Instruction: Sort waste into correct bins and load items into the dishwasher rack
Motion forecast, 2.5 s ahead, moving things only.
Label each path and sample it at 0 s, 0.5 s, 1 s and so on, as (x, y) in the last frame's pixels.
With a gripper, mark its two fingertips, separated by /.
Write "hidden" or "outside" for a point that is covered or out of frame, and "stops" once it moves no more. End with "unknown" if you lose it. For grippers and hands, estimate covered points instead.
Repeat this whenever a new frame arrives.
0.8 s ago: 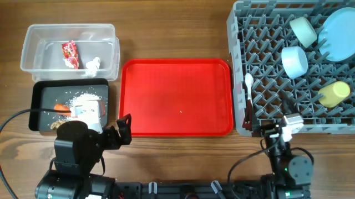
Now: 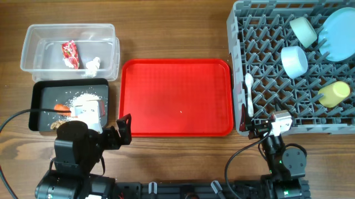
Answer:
robot's left gripper: (100, 117)/(129, 116) (100, 117)/(129, 116) (98, 118)/(128, 117) (92, 109)/(121, 107) (95, 105)/(123, 105) (95, 105)/(124, 106)

